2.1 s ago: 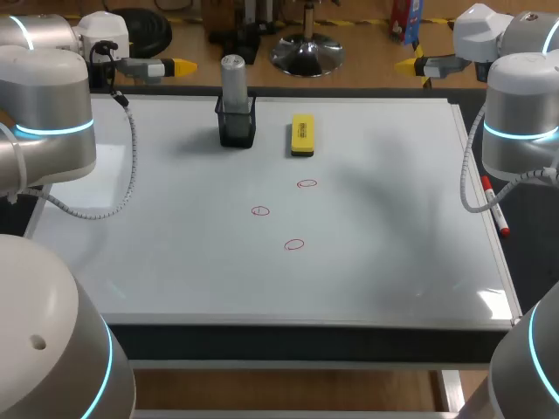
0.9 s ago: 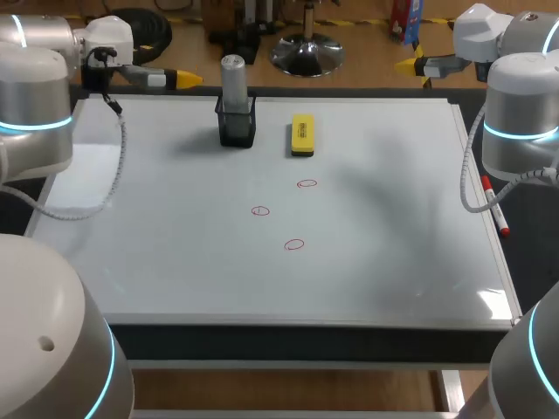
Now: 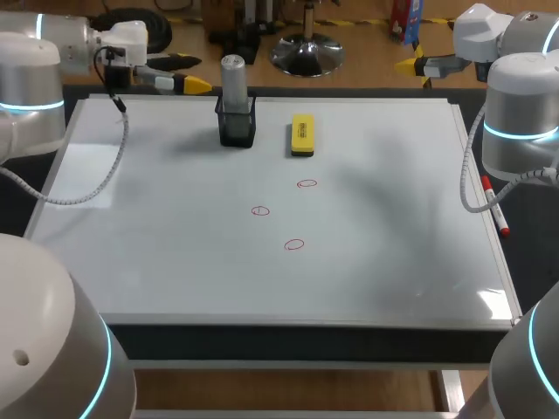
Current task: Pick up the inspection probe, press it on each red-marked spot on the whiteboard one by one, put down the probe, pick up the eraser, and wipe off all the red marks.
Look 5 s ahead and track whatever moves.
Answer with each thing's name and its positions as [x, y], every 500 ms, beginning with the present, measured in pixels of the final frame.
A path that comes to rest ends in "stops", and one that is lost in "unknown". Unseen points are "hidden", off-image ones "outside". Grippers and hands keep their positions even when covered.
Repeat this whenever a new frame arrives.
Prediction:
robot's left gripper: [206, 72] [223, 74] [224, 70] [227, 69] [224, 63] [233, 68] [238, 73] [248, 76] [250, 73] [246, 77] [247, 71]

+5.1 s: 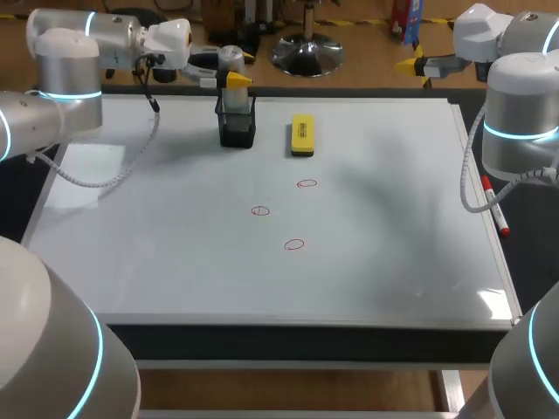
grey cylindrical probe: [233, 88] [231, 72] [224, 60] [205, 55] [180, 62] [158, 79] [143, 93] [135, 101] stops
robot's left gripper: [247, 67] [245, 50] [240, 37] [218, 32] [192, 37] [170, 54] [154, 69] [146, 75] stops
robot's right gripper: [423, 46] [423, 46] [423, 46] [423, 46] [423, 46] [423, 46] [423, 46] [423, 46] [423, 46] [405, 52] [386, 51]

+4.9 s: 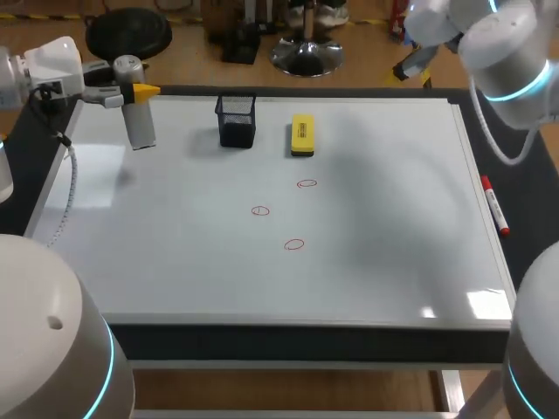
yellow whiteboard eraser: [302, 135] [302, 135] [302, 135] [302, 135] [302, 135] [302, 135] [302, 135] [302, 135] [302, 135] [304, 134] [317, 127]
robot's right gripper: [390, 52] [372, 55] [367, 58] [366, 57] [351, 76] [337, 97] [319, 112] [308, 125] [308, 130] [308, 134] [314, 124]

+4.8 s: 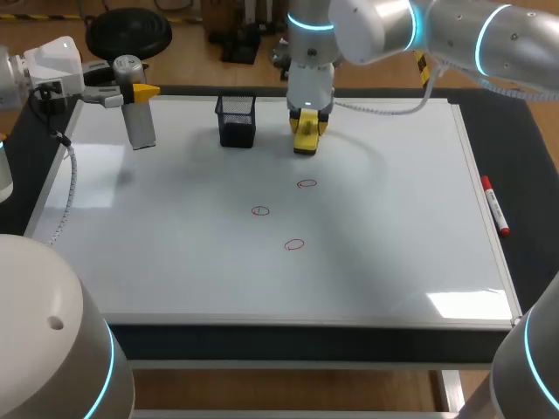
grey cylindrical probe: [135, 102] [135, 102] [135, 102] [135, 102] [139, 106] [143, 109] [151, 116] [179, 136] [206, 157] [232, 168] [252, 168]
yellow whiteboard eraser: [307, 132] [332, 120] [372, 124] [403, 140] [404, 141] stops
robot's left gripper: [146, 76] [146, 76] [146, 76] [146, 76] [146, 76] [148, 76] [162, 90] [189, 116] [217, 132] [243, 140] [264, 141]
robot's right gripper: [308, 130] [335, 116] [376, 122] [408, 137] [412, 139] stops

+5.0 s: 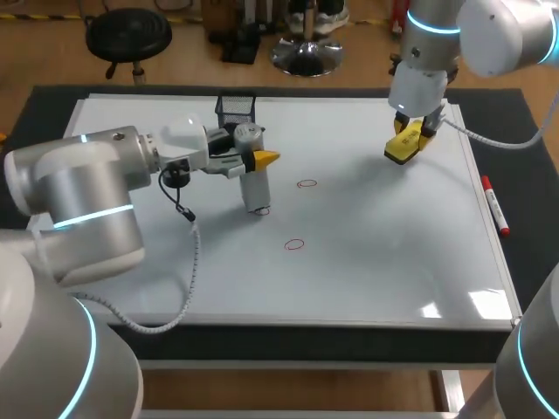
grey cylindrical probe: [252, 168] [256, 169] [256, 172] [257, 173] [255, 173] [241, 175] [209, 180] [178, 190] [158, 208] [142, 220] [136, 224]
robot's left gripper: [264, 141] [267, 144] [268, 148] [269, 149] [268, 149] [258, 147] [221, 149] [187, 161] [164, 179] [145, 190] [139, 193]

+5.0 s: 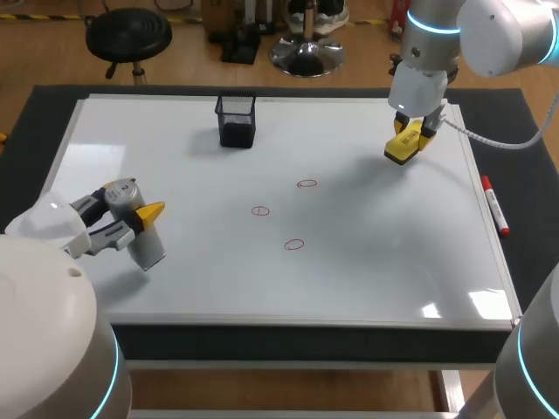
yellow whiteboard eraser: [407, 142] [407, 142] [367, 151] [325, 168] [282, 184] [255, 194] [249, 200] [257, 203] [270, 195] [284, 184] [299, 176]
robot's right gripper: [412, 139] [412, 139] [372, 146] [314, 165] [276, 182] [255, 189] [250, 196] [256, 199] [273, 200] [283, 184] [308, 168]

